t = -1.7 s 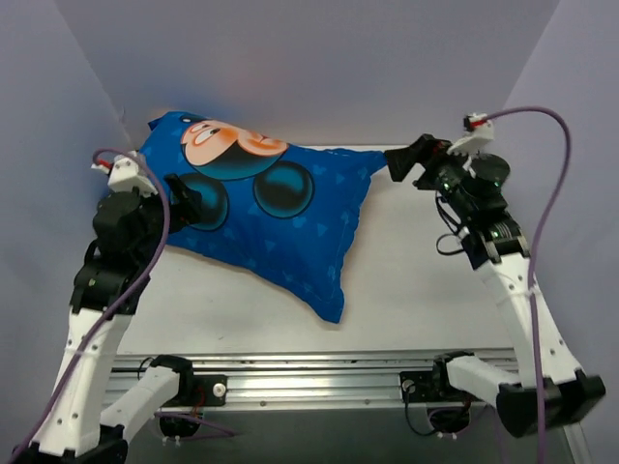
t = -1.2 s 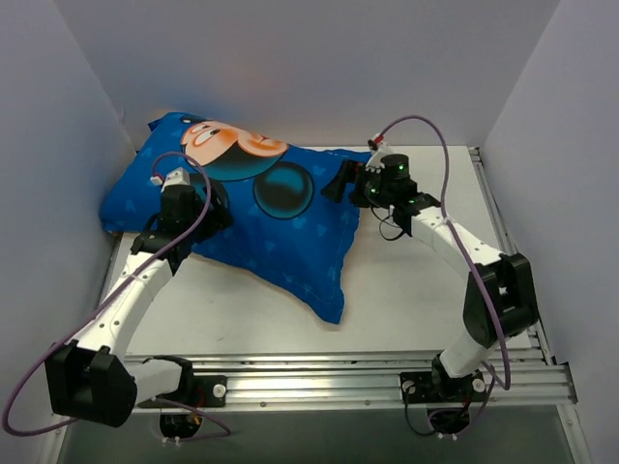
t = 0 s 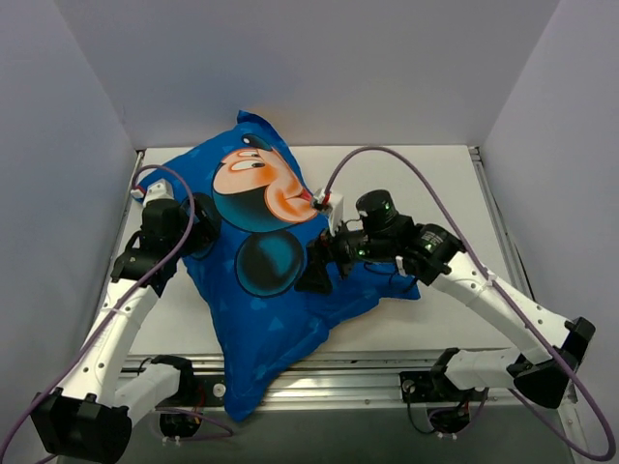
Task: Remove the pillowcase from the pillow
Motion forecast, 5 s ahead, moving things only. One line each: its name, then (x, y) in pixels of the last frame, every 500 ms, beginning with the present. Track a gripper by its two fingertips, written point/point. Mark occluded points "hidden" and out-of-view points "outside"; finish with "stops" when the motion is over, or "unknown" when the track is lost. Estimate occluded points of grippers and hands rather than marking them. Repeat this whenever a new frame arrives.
blue and orange pillowcase: (266, 253) (266, 253) (280, 250) (313, 233) (314, 215) (289, 252) (278, 274) (274, 272) (265, 241) (262, 232) (261, 232)
robot's left gripper: (186, 241)/(216, 225) (188, 241)/(218, 227) (211, 248)/(239, 235) (253, 242)/(281, 231) (269, 250)/(295, 238) (200, 272)/(226, 255) (177, 278)/(206, 259) (219, 272)/(249, 256) (212, 230)/(237, 211) (251, 217)/(283, 227) (287, 234)/(310, 261)
robot's right gripper: (297, 286)/(312, 262) (292, 206)/(315, 204) (288, 213)/(288, 213) (312, 186)/(312, 186) (278, 214)/(278, 214) (236, 271)/(243, 264) (233, 237)/(256, 216) (329, 262)/(359, 253) (302, 248)/(330, 242) (317, 217)/(347, 213) (349, 260)/(380, 259)

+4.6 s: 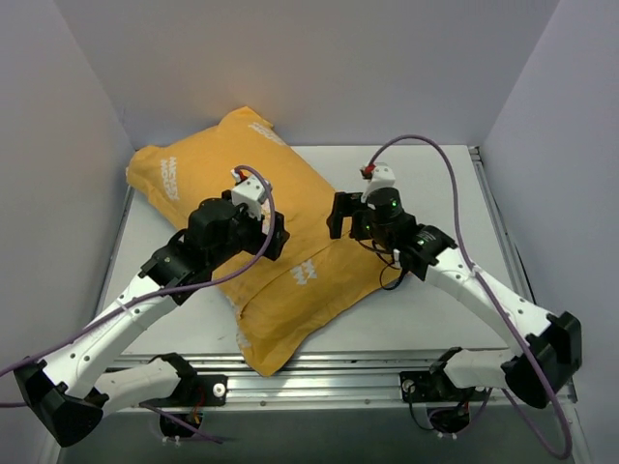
blue and orange pillowcase: (261, 232) (261, 232) (259, 230) (255, 224) (254, 221) (253, 220) (254, 220) (255, 220) (255, 225) stops
robot's left gripper: (257, 219)/(288, 234) (291, 237)/(312, 265) (299, 233)/(317, 264) (293, 211)/(315, 239) (285, 189)/(311, 213) (269, 182)/(298, 202) (260, 189)/(292, 202) (247, 192)/(280, 199) (248, 202)/(280, 204) (250, 211)/(283, 213) (249, 214)/(282, 214)
robot's right gripper: (329, 221)/(360, 218) (349, 264)/(379, 263) (358, 242)/(387, 246) (359, 235)/(388, 239) (357, 233)/(385, 237) (334, 219)/(362, 224) (305, 210)/(332, 214) (349, 226)/(349, 226) (372, 237)/(372, 237) (332, 201)/(358, 206) (369, 226)/(382, 230)

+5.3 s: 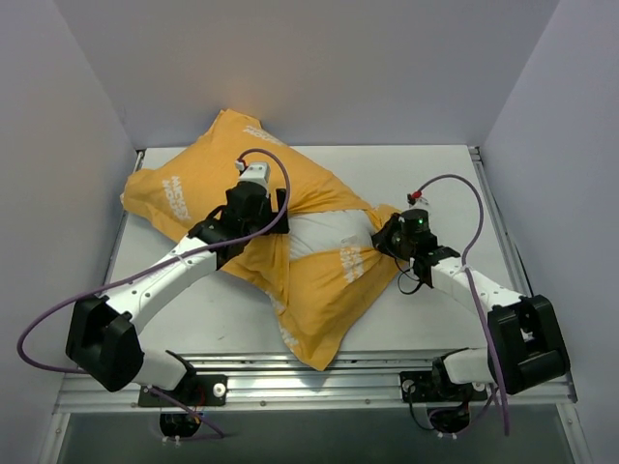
robot's left gripper: (254, 216)/(287, 217) (301, 202)/(328, 226) (347, 195)/(370, 222) (341, 207)/(364, 231) (356, 227)/(357, 227) (343, 224)/(343, 224) (321, 225)/(321, 225) (301, 226)/(301, 226) (290, 229)/(290, 229) (292, 223)/(292, 223) (294, 186)/(315, 189)
robot's right gripper: (372, 239)/(372, 239) (359, 233)/(359, 233) (359, 234)/(359, 234) (361, 234)/(361, 234) (361, 234)/(361, 234) (373, 222)/(373, 222) (370, 232)/(370, 232) (367, 237)/(367, 237) (388, 239)/(388, 239) (376, 248)/(377, 249) (379, 217)/(402, 225)

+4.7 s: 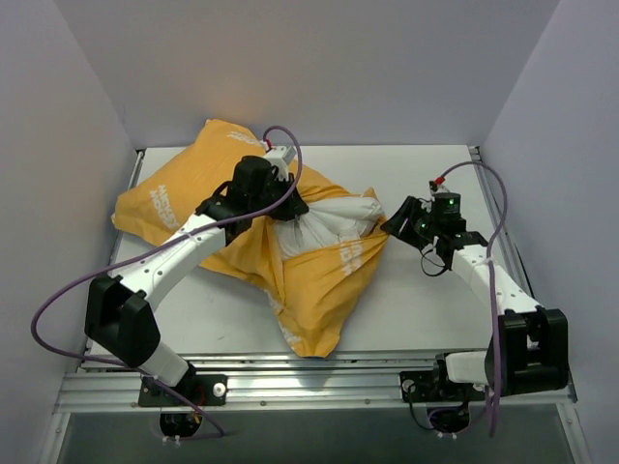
blue and orange pillowcase: (254, 229) (253, 231) (253, 230) (254, 222) (254, 218) (250, 217) (247, 216) (249, 217) (221, 213) stops
white pillow: (260, 225) (259, 228) (259, 227) (261, 219) (261, 215) (258, 213) (255, 211) (257, 212) (230, 207) stops
robot's left gripper: (306, 207)/(307, 207) (289, 190)/(316, 199) (266, 223)/(295, 236) (324, 211)/(344, 227) (312, 208)/(336, 222) (308, 212)/(327, 220) (318, 214)/(318, 214) (318, 214)/(319, 214) (283, 183)/(283, 183) (293, 190)/(293, 190) (300, 193)/(300, 193)
robot's right gripper: (384, 228)/(395, 234) (365, 234)/(388, 242) (351, 252)/(371, 261) (369, 224)/(390, 231) (372, 225)/(393, 232) (348, 233)/(371, 241) (318, 230)/(345, 237) (336, 242)/(336, 242) (424, 262)/(424, 262) (370, 213)/(388, 221) (322, 210)/(345, 219)

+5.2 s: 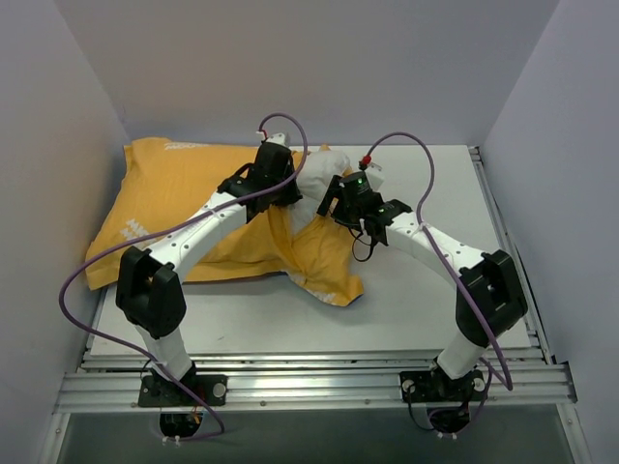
blue and orange pillowcase: (224, 216) (225, 216) (233, 218) (250, 225) (252, 226) (258, 231) (261, 235) (259, 235) (259, 236) (260, 235) (260, 230)
white pillow: (234, 209) (235, 209) (244, 212) (260, 217) (262, 218) (266, 223) (271, 229) stops
robot's left gripper: (300, 193)/(300, 193) (300, 194)/(301, 194) (304, 197)/(304, 197) (306, 185)/(306, 185) (296, 174)/(296, 174) (316, 189)/(319, 188) (327, 184)/(352, 203) (375, 224)/(387, 258) (364, 235)/(375, 265) (370, 243)/(371, 243) (362, 233)/(362, 234)
robot's right gripper: (320, 209)/(343, 219) (320, 206)/(340, 214) (357, 238)/(357, 238) (387, 241)/(387, 241) (390, 240)/(390, 240) (390, 233)/(390, 233) (380, 238)/(380, 238) (386, 247)/(386, 247) (389, 248)/(389, 248) (391, 250)/(391, 250) (400, 263)/(400, 263)

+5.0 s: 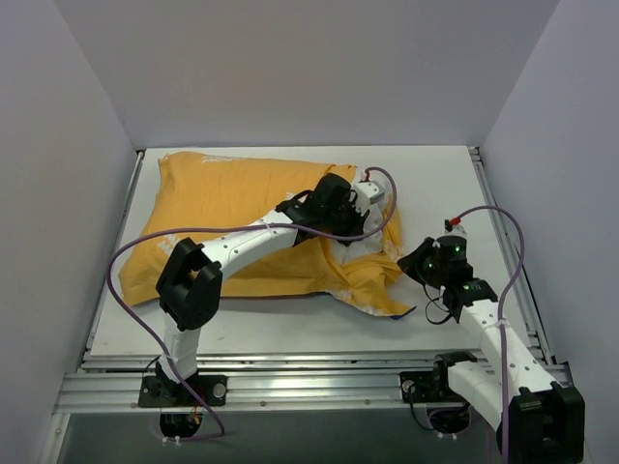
blue and orange pillowcase: (260, 231) (257, 223) (255, 221) (256, 234) (257, 247) (260, 246) (266, 230) (268, 224) (268, 224) (266, 221) (263, 215)
white pillow: (271, 227) (268, 218) (267, 216) (269, 232) (272, 247) (274, 248) (277, 234) (278, 229) (277, 229) (276, 226) (274, 216)
robot's left gripper: (362, 234)/(362, 234) (351, 199)/(351, 199) (339, 170)/(339, 170) (356, 186)/(356, 186) (335, 216)/(356, 223) (237, 261)/(267, 251) (240, 212)/(270, 203) (223, 223)/(252, 212) (228, 284)/(253, 271) (234, 287)/(259, 276) (263, 283)/(284, 283)
robot's right gripper: (400, 262)/(400, 262) (398, 256)/(398, 256) (395, 259)/(395, 259) (389, 261)/(389, 261) (388, 221)/(411, 230) (355, 239)/(381, 239) (331, 251)/(360, 247) (305, 270)/(338, 252) (290, 296)/(319, 274) (305, 281)/(305, 281) (303, 251)/(303, 251)

